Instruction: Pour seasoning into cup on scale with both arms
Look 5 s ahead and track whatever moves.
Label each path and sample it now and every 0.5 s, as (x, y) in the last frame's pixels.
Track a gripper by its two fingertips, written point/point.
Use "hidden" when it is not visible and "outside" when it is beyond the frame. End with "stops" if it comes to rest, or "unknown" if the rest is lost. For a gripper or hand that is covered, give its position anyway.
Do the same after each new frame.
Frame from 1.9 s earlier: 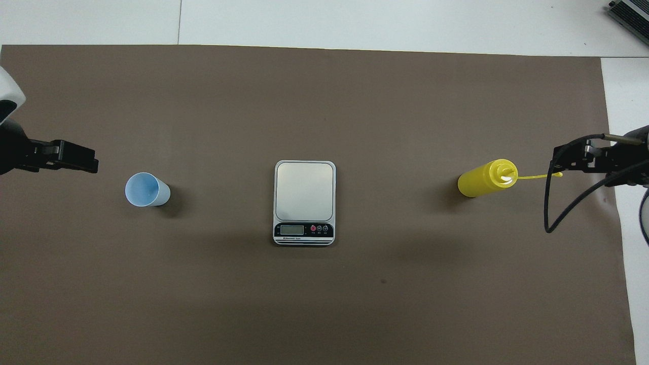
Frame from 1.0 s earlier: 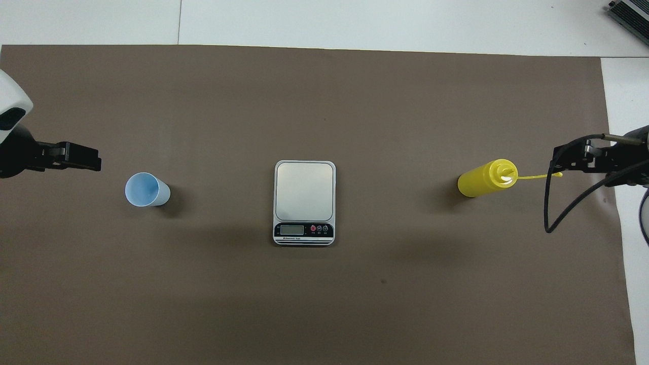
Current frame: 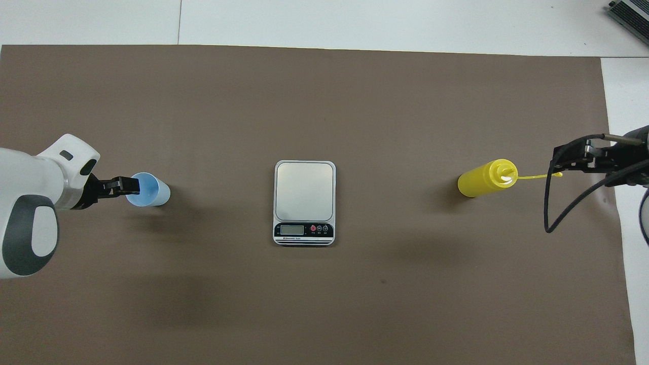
blue plastic cup: (147, 190) (147, 190) (148, 190) (134, 170) (158, 158) (220, 159) (281, 172) (303, 182) stops
robot's left gripper: (133, 188)/(94, 196) (141, 189)/(103, 198) (139, 192)/(125, 196) (121, 180)/(120, 180) (125, 154)/(124, 154) (212, 162)/(210, 162) (272, 176)/(270, 176) (288, 183)/(287, 183) (291, 185)/(290, 185) (295, 185)/(284, 187) (259, 154)/(218, 160)
robot's right gripper: (606, 179)/(553, 167) (606, 179)/(553, 167) (606, 179)/(553, 167) (606, 179)/(553, 167) (606, 179)/(553, 167) (606, 179)/(553, 167) (606, 179)/(553, 167) (606, 179)/(553, 167) (606, 179)/(553, 167) (606, 180)/(553, 168) (609, 159)/(566, 130)

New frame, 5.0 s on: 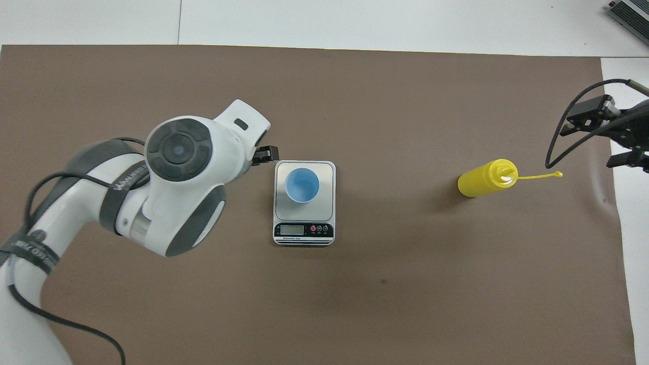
yellow squeeze bottle: (488, 178) (488, 178) (488, 178) (488, 178) (488, 178) (488, 178) (486, 175) (482, 160) (454, 143) (424, 135) (409, 132)
robot's left gripper: (261, 154)/(219, 160) (185, 153)/(138, 154) (119, 159)/(65, 159) (110, 161)/(56, 162) stops
robot's right gripper: (609, 160)/(565, 131) (614, 152)/(583, 116) (577, 162)/(557, 125) (540, 170)/(526, 134) (509, 185)/(499, 150) (498, 197)/(489, 161) (481, 194)/(474, 160) (476, 180)/(472, 157) (445, 157)/(444, 136) (426, 151)/(425, 129) (419, 146)/(417, 124)

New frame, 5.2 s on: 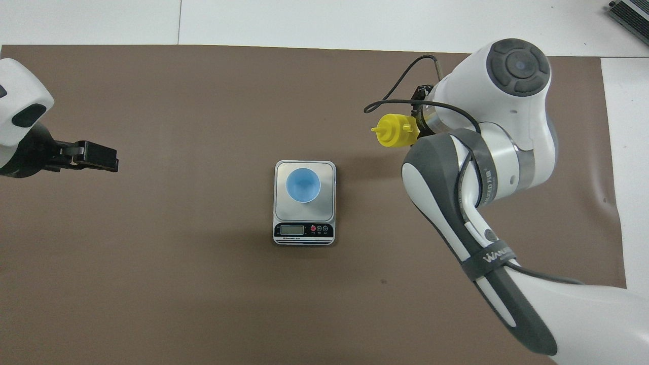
yellow squeeze bottle: (405, 131) (376, 134) (373, 134) (360, 144) (358, 138) (357, 133) (356, 131) (370, 125) (383, 127) (395, 131) (424, 126)
robot's right gripper: (415, 144)/(412, 122) (390, 144)/(385, 121) (369, 149)/(358, 128) (362, 155)/(350, 137) (364, 148)/(350, 130) (365, 138)/(348, 123) (362, 138)/(346, 123) (371, 135)/(356, 117) (392, 135)/(383, 113) (405, 141)/(402, 116) (427, 146)/(428, 121)

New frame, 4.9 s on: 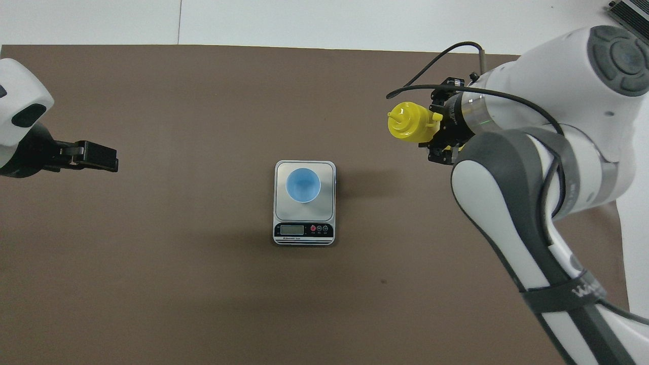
yellow squeeze bottle: (417, 124) (458, 138) (476, 159) (473, 172) stops
robot's right gripper: (422, 144)/(423, 119) (455, 157)/(455, 134) (463, 172)/(463, 150) (460, 184)/(461, 164) (464, 195)/(467, 158) (493, 196)/(494, 158) (545, 191)/(536, 151) (561, 198)/(537, 161) (550, 199)/(508, 175) (572, 181)/(522, 167) (577, 176)/(523, 166)

